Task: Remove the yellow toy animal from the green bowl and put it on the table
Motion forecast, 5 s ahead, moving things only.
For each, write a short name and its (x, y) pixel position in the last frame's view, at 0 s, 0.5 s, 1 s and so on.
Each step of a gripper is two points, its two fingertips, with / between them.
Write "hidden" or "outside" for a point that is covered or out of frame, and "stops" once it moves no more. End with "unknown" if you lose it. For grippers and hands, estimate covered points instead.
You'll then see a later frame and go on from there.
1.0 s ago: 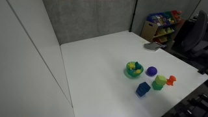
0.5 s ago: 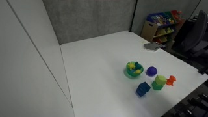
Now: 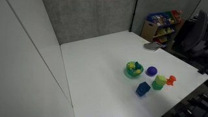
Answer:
gripper: outside (194, 38)/(184, 44) (171, 41)/(161, 45) (157, 47)/(148, 51) (152, 55)/(143, 59) (151, 58)/(142, 61) (151, 64)/(142, 67) (145, 67)/(136, 69) (143, 69)/(134, 70) (142, 71)/(133, 72) (138, 71)/(134, 72)

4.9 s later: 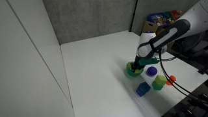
yellow toy animal: (136, 71) (135, 67) (138, 60) (145, 55) (150, 59) (150, 62) (149, 64) stops
gripper: (139, 72)/(134, 72) (137, 67)/(133, 67) (139, 59)/(135, 59) (147, 55)/(143, 55) (153, 59)/(149, 58) (152, 62)/(149, 62) (151, 64)/(147, 63) (153, 63)/(145, 61) (151, 60)/(143, 58) (156, 54)/(147, 55) (162, 45)/(152, 48)

